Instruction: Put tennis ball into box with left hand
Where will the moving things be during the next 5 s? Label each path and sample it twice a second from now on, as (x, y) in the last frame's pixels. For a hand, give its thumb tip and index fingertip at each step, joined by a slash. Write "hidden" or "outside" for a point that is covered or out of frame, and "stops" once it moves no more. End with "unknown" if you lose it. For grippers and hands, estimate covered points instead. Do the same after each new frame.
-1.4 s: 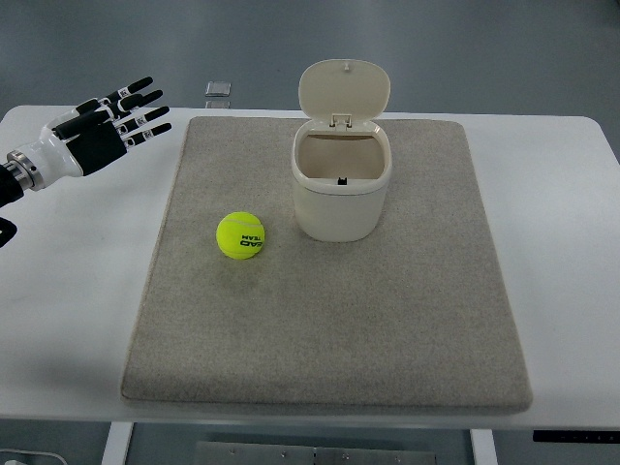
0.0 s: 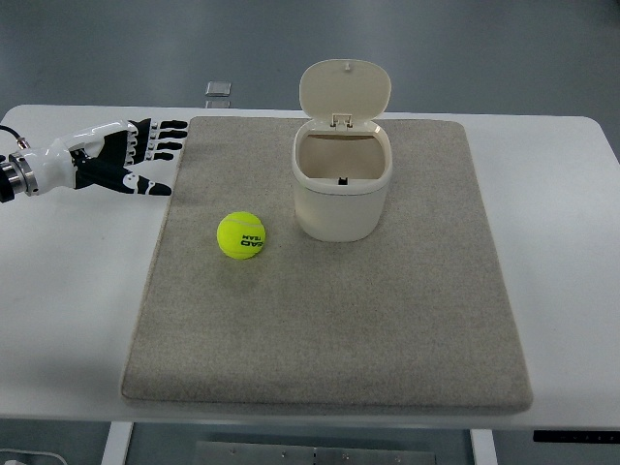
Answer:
yellow tennis ball: (240, 235) (240, 235) (240, 235) (240, 235) (237, 237) (234, 230) (236, 152) (307, 138) (330, 157) (334, 174) (342, 176)
left robot hand: (170, 192)/(186, 124) (182, 224)/(222, 159) (197, 249)/(258, 189) (215, 264)/(280, 211) (224, 260)/(268, 231) (225, 253)/(261, 226) (226, 178)/(267, 149) (292, 165)/(340, 140) (309, 176)/(368, 143) (301, 178)/(382, 129) (243, 185)/(309, 108)

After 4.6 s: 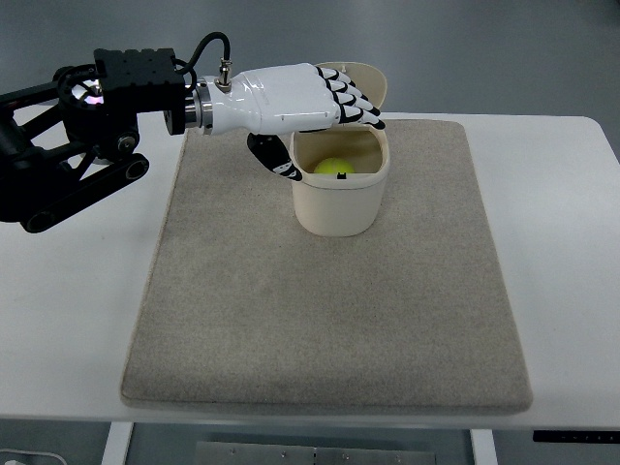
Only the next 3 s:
yellow tennis ball: (334, 176) (344, 176) (350, 177) stops
left robot hand: (300, 178)/(384, 127) (233, 186)/(296, 104) (209, 211)/(232, 121) (193, 162)/(191, 86) (174, 141)/(174, 85) (143, 119)/(151, 88) (140, 118)/(150, 91)

